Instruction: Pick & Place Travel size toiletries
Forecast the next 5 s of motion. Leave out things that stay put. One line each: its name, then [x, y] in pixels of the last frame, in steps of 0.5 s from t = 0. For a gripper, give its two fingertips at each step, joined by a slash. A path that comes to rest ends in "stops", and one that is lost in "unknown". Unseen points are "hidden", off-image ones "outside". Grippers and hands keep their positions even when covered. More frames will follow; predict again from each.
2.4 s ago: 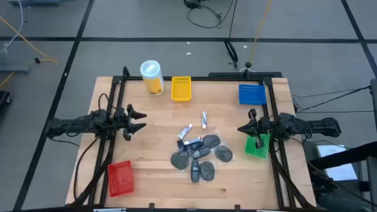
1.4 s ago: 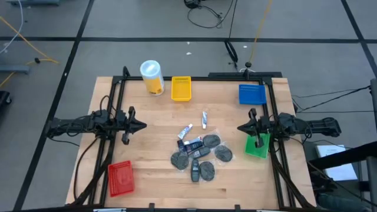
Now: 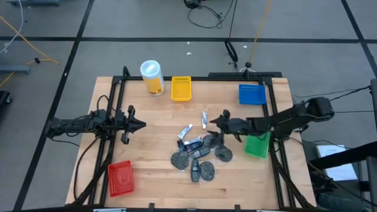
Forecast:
white toothpaste tube: [204, 120] [204, 120] [204, 120] [206, 127] [206, 128] [206, 127] hidden hidden hidden hidden [256, 150]
robot's right gripper: [207, 130]/[209, 121] [201, 120]/[206, 114] [199, 122]/[202, 118] [209, 127]/[209, 127] [210, 129]/[210, 123] [207, 128]/[206, 123] [227, 136]/[227, 135] [263, 145]/[264, 144] [256, 141]/[260, 137] [248, 142]/[253, 136] [223, 156]/[222, 147]

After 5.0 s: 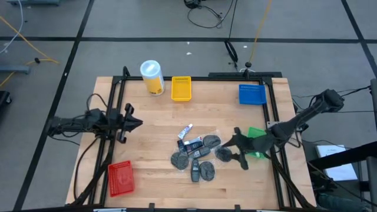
robot's left gripper: [143, 122]/[143, 123] [153, 123]/[153, 124] [176, 130]/[176, 131] [187, 133]/[187, 134] [187, 133]/[187, 134] [185, 134]/[185, 135] [184, 134]/[184, 135] [184, 132]/[184, 133] [181, 137]/[181, 139] [182, 130]/[182, 140] [186, 139]/[185, 148]
robot's right gripper: [223, 156]/[222, 147] [217, 146]/[217, 138] [213, 150]/[213, 139] stops

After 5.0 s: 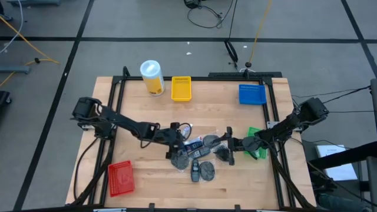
dark navy tube: [182, 148] [183, 151] [190, 153] [192, 153] [192, 154] [192, 155] [190, 153] [168, 157] [129, 172] hidden hidden
wrapped dark round pad: [211, 141] [211, 141] [216, 134] stops
small gray bottle: [200, 153] [200, 153] [210, 148] stops
robot's left gripper: [186, 139]/[185, 148] [183, 142]/[180, 151] [187, 144]/[184, 152] [182, 145]/[181, 152] [191, 146]/[188, 156] [192, 149]/[189, 158] [189, 151]/[187, 155] [165, 156]/[164, 161] [125, 179]/[128, 182] [116, 185]/[119, 188] [108, 169]/[112, 171]

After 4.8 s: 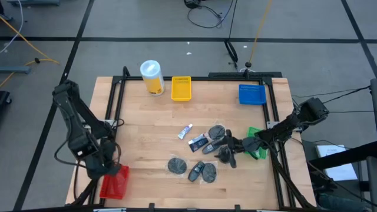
dark navy tube: hidden [118, 172] [122, 159] stops
red basket: [115, 182] [115, 182] [118, 165] [123, 156] stops
robot's left gripper: [106, 169]/[110, 171] [111, 173]/[115, 175] [115, 156]/[119, 158] [117, 150]/[123, 152] [125, 156]/[133, 159] [159, 155]/[161, 167] [181, 141]/[184, 152] [187, 143]/[189, 154] [186, 144]/[188, 155] [187, 146]/[189, 157] [189, 150]/[189, 162]
robot's right gripper: [214, 156]/[213, 146] [214, 157]/[213, 146] [214, 157]/[213, 146] [214, 157]/[213, 146] [214, 157]/[213, 146] [214, 158]/[213, 148] [215, 162]/[214, 151] [214, 181]/[209, 171] [215, 184]/[210, 175] [210, 178]/[208, 174] [212, 178]/[212, 178]

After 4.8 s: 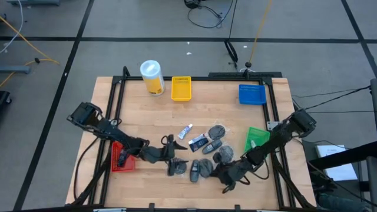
wrapped dark round pad: [206, 168] [211, 171] [210, 164] [212, 156] [212, 154] [210, 153] [211, 151] [208, 153] [207, 151] [204, 146] [200, 137]
robot's left gripper: [189, 150]/[189, 162] [190, 150]/[190, 162] [196, 151]/[197, 163] [199, 152]/[199, 163] [198, 142]/[201, 151] [202, 140]/[203, 148] [202, 149]/[202, 156] [202, 146]/[203, 153] [203, 147]/[203, 153] [204, 148]/[204, 155] [203, 145]/[203, 146]
robot's right gripper: [210, 176]/[209, 175] [213, 177]/[213, 177] [212, 169]/[212, 169] [214, 163]/[214, 163] [212, 158]/[212, 158] [210, 159]/[210, 159] [212, 160]/[212, 160] [208, 162]/[208, 162] [207, 160]/[207, 160] [204, 157]/[204, 157] [204, 160]/[204, 157]

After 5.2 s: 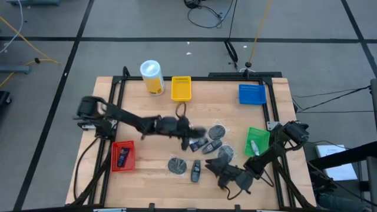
wrapped dark round pad: [198, 132] [191, 114] [184, 96] [181, 89] stops
white and yellow wipes canister: [153, 78] [151, 78] [150, 78] [149, 78] [147, 77] [147, 77] [146, 77] [143, 77] stops
robot's left gripper: [199, 132]/[199, 133] [179, 82]/[179, 83] [181, 86]/[183, 87] [180, 85]/[182, 86] [181, 78]/[188, 81] [172, 86]/[177, 89] [161, 80]/[165, 83] [154, 80]/[157, 82] [162, 89]/[166, 91] [188, 124]/[191, 128] [187, 132]/[189, 136]
robot's right gripper: [205, 165]/[206, 161] [204, 163]/[205, 158] [204, 161]/[204, 156] [204, 160]/[205, 155] [204, 160]/[205, 155] [204, 160]/[205, 155] [204, 160]/[205, 155] [204, 160]/[205, 155] [204, 160]/[205, 155] [218, 147]/[221, 140] [218, 141]/[218, 134]

